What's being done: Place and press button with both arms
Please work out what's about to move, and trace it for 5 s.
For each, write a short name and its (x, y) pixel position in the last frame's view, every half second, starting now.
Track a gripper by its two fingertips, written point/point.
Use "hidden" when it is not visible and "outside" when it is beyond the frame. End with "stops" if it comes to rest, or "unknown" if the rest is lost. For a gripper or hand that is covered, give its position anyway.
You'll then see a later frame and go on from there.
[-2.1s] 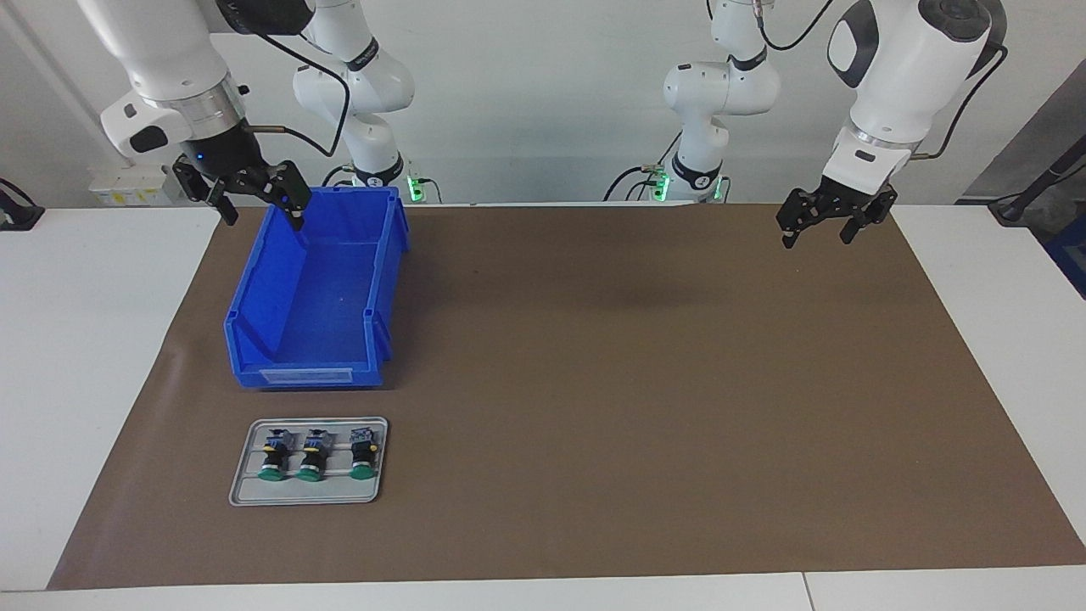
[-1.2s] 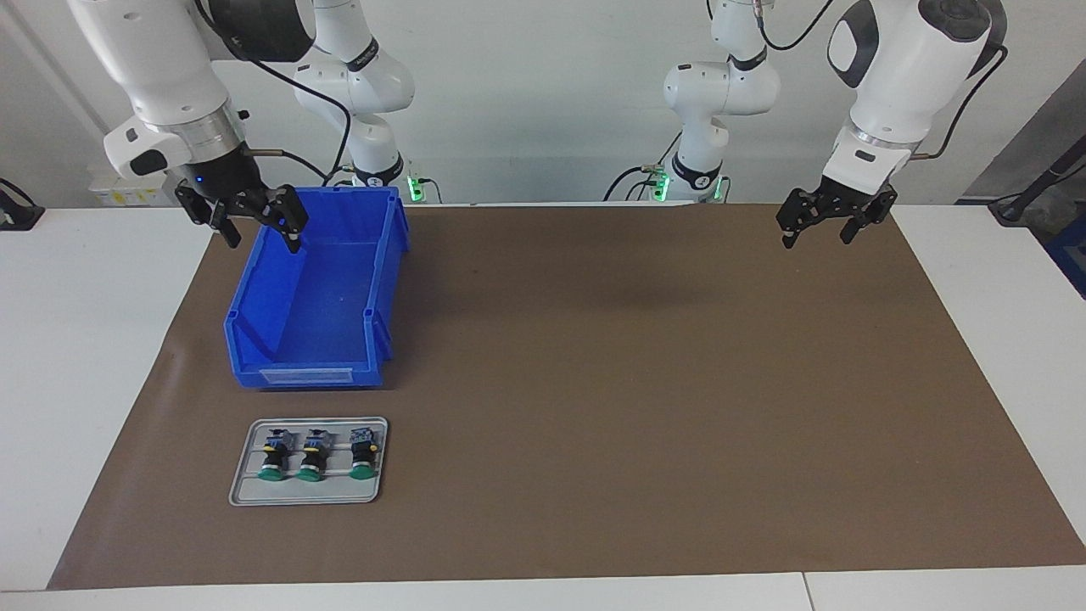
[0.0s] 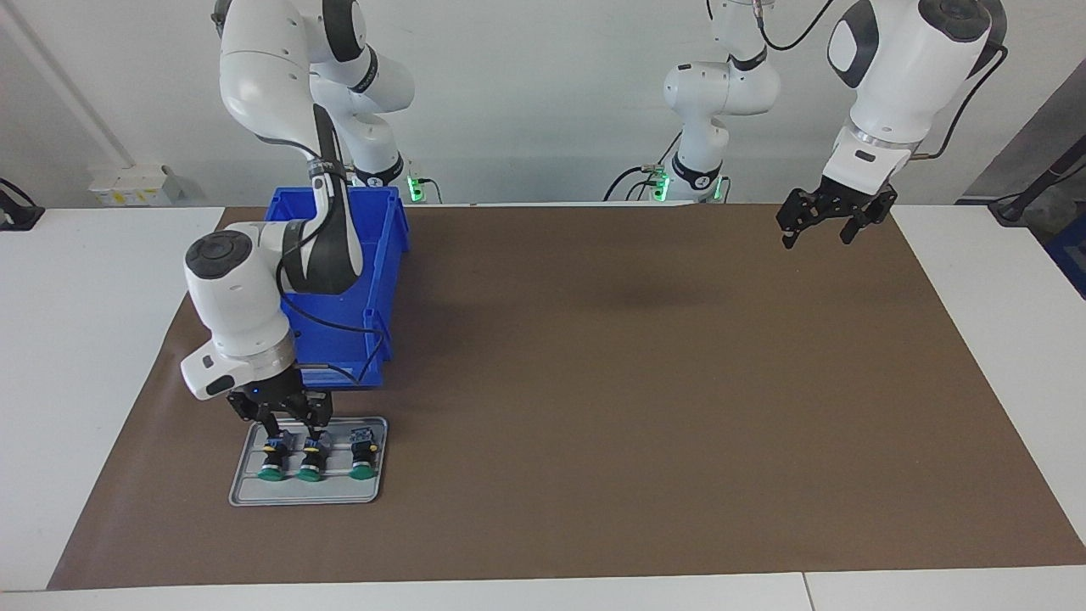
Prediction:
green push button: (312, 455) (312, 455) (312, 455) (317, 435) (351, 409) (453, 376) (556, 342) (594, 347) stops
robot's left gripper: (791, 243)/(845, 238) (791, 243)/(845, 238) (794, 243)/(848, 238) (798, 243)/(852, 238) (798, 243)/(851, 238) (798, 243)/(851, 238) (812, 250)/(866, 243) (805, 254)/(859, 252) (802, 254)/(858, 254) (800, 252)/(857, 256) (783, 251)/(842, 260)
robot's right gripper: (273, 431)/(314, 434) (289, 455)/(327, 458) (298, 454)/(328, 456) (294, 444)/(313, 445) (360, 402)/(375, 409) (502, 357)/(513, 368) (561, 331)/(566, 344) (593, 339)/(595, 351) (599, 342)/(601, 354) (593, 335)/(595, 356) (519, 309)/(529, 346)

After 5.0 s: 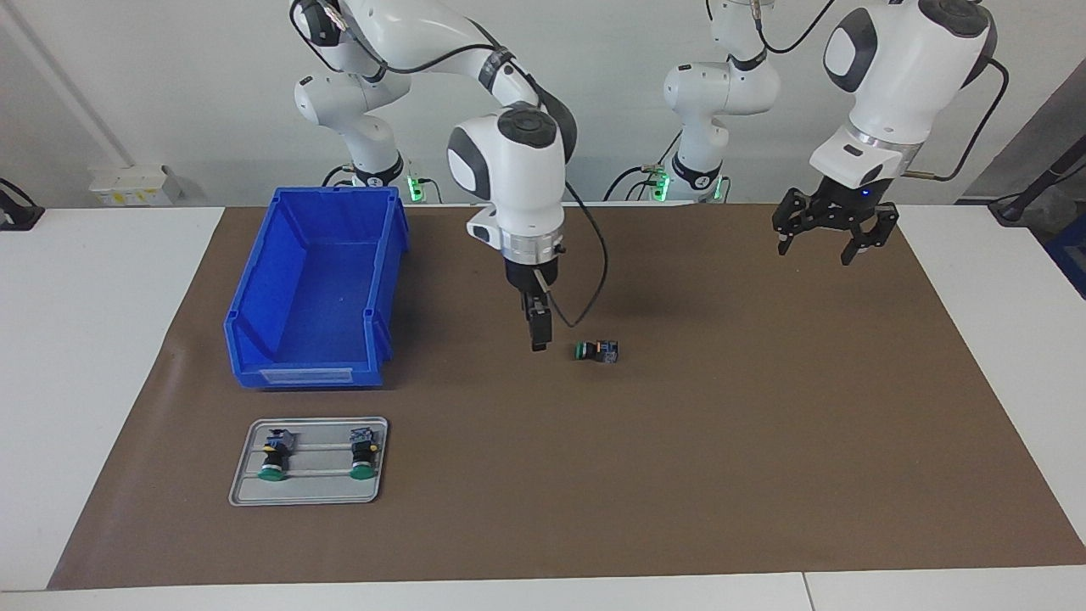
robot's left gripper: (787, 251)/(847, 259) (709, 255)/(768, 270) (637, 269)/(684, 284) (598, 297)/(633, 314) (583, 308)/(612, 328) (576, 315)/(599, 340) (572, 317)/(591, 346) (569, 318)/(587, 348) stops
robot's right gripper: (529, 312)/(538, 348) (416, 276)/(442, 309) (322, 252)/(368, 274) (263, 239)/(320, 250) (239, 228)/(302, 232) stops

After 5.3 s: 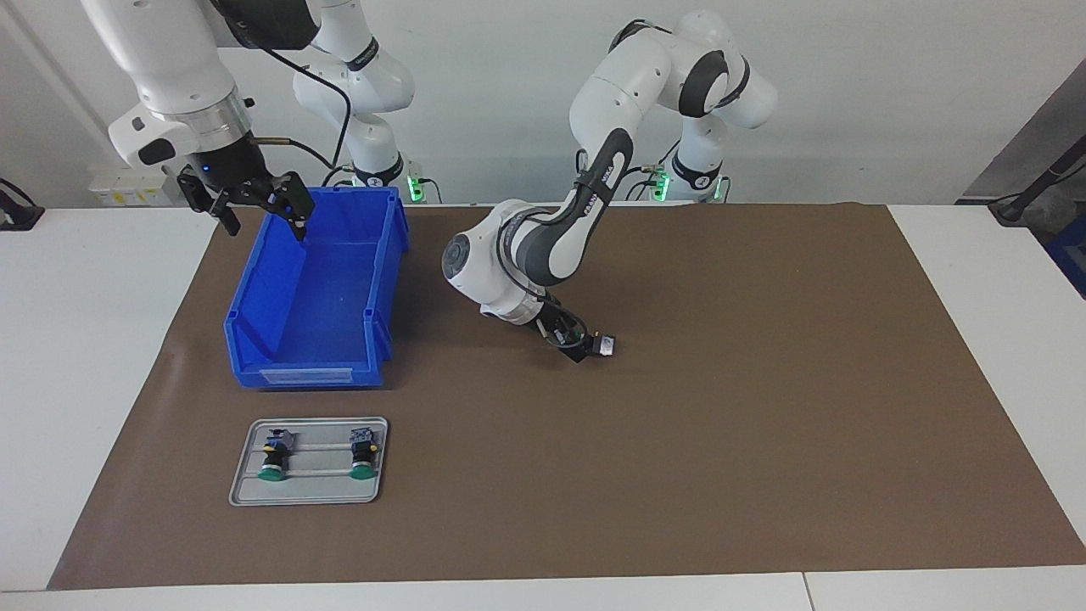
green push button: (594, 345) (590, 349) (602, 357) (622, 364) (642, 370) (675, 373) (728, 364) (733, 346) (714, 326) (701, 319) (669, 329)
robot's left gripper: (572, 328)/(585, 350) (579, 336)/(582, 343) (591, 342)/(594, 346) (598, 350)/(601, 354) (613, 358)/(618, 362) (645, 371)/(652, 373) (710, 357)/(714, 360) (727, 344)/(729, 347) (704, 322)/(706, 326) (697, 314)/(697, 317) (663, 325)/(662, 329)

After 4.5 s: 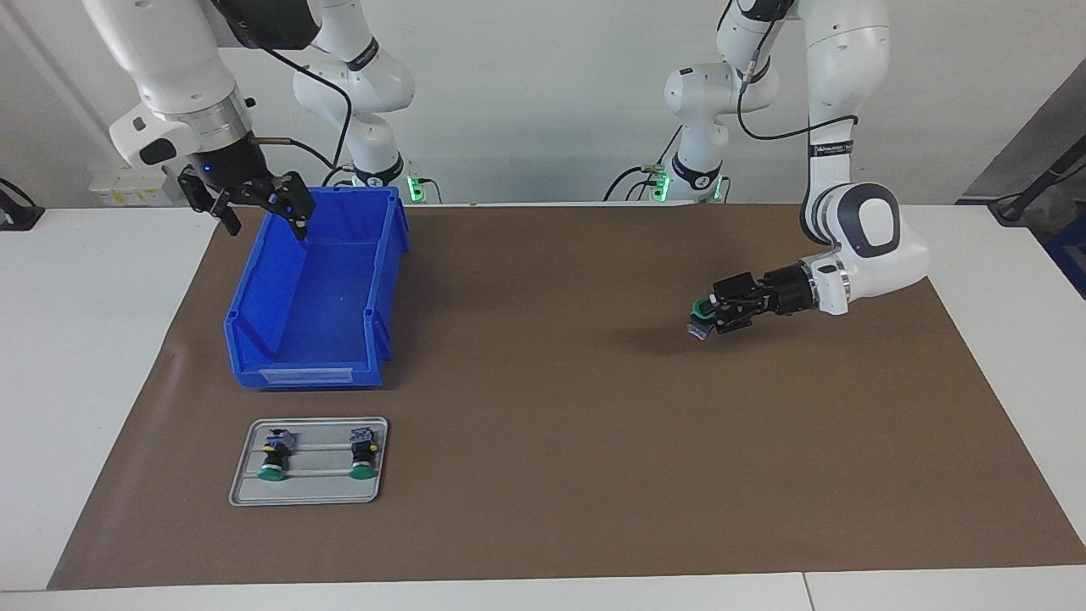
green push button: (701, 319) (668, 329) (637, 336) (612, 341) stops
robot's left gripper: (695, 314)/(695, 318) (662, 326)/(662, 329) (629, 339)/(629, 342) (605, 335)/(605, 339) (599, 334)/(600, 337) (597, 337)/(597, 340) (597, 338)/(598, 341) (599, 339)/(599, 342) (604, 339)/(605, 345) (618, 342)/(618, 349) (625, 344)/(625, 352)

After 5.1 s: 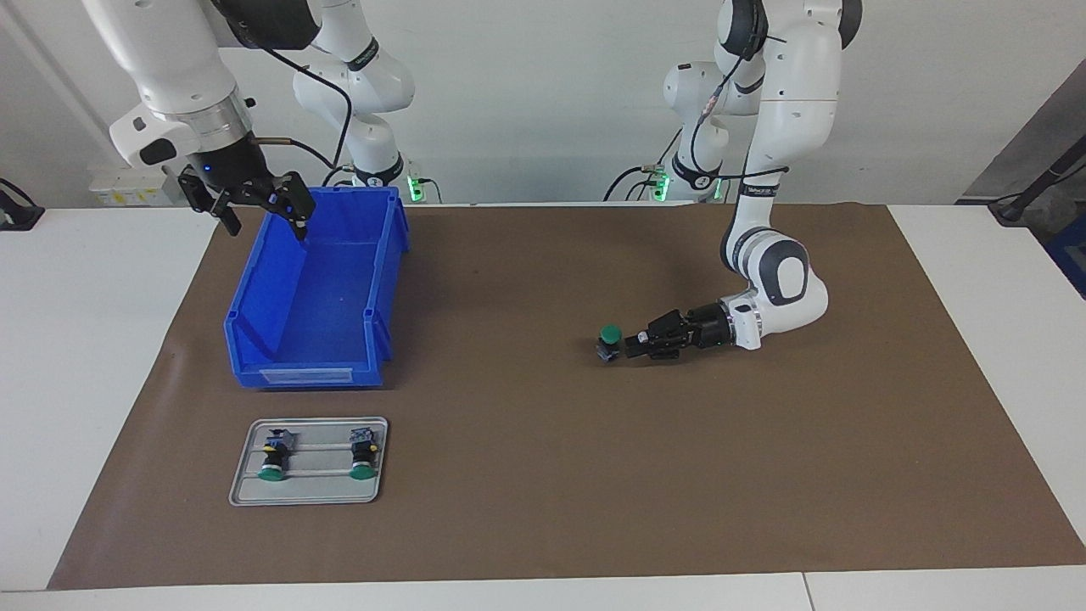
robot's left gripper: (627, 346)/(627, 354) (619, 355)/(620, 365) (559, 356)/(567, 366) (582, 368)/(597, 374) (675, 352)/(692, 355) (712, 315)/(732, 316) (761, 257)/(787, 257) (762, 229)/(814, 228) (777, 231)/(833, 227) (749, 235)/(801, 231) (666, 238)/(715, 235)

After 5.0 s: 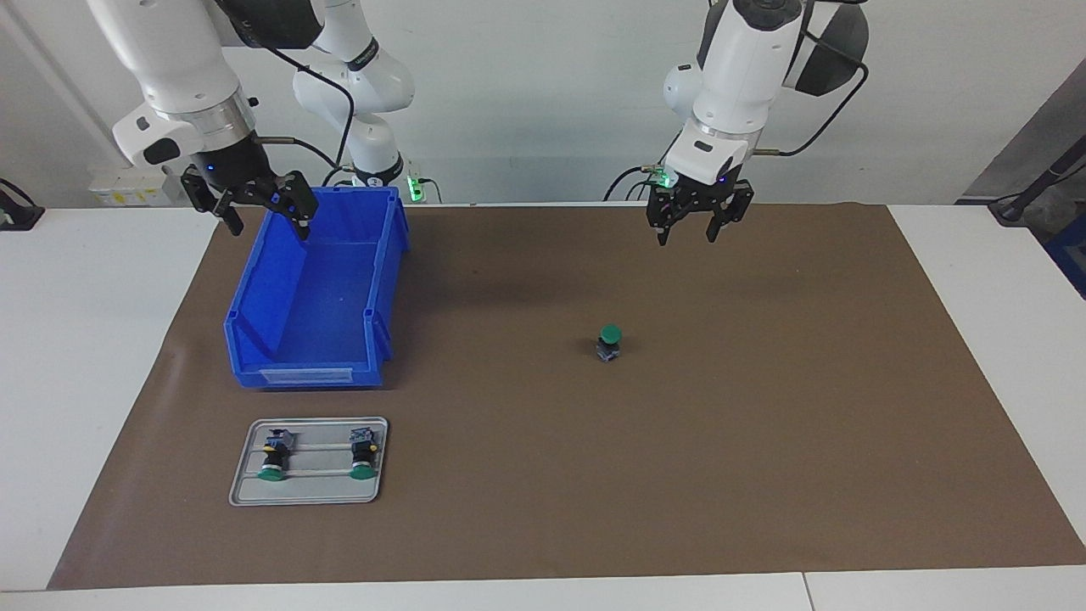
robot's left gripper: (663, 240)/(710, 237) (642, 290)/(663, 289) (638, 319)/(639, 319) (625, 337)/(625, 337) (615, 338)/(616, 338) (615, 338)/(616, 338) (615, 341)/(615, 341) (615, 342)/(616, 342) (617, 341)/(617, 341) (625, 327)/(625, 327) (661, 306)/(672, 305)
robot's right gripper: (241, 230)/(302, 235) (241, 230)/(302, 235) (241, 230)/(302, 235) (241, 230)/(302, 235) (241, 230)/(302, 235) (241, 230)/(302, 235) (241, 230)/(302, 235) (242, 230)/(303, 235) (246, 228)/(309, 231) (266, 228)/(329, 230) (305, 244)/(368, 243)

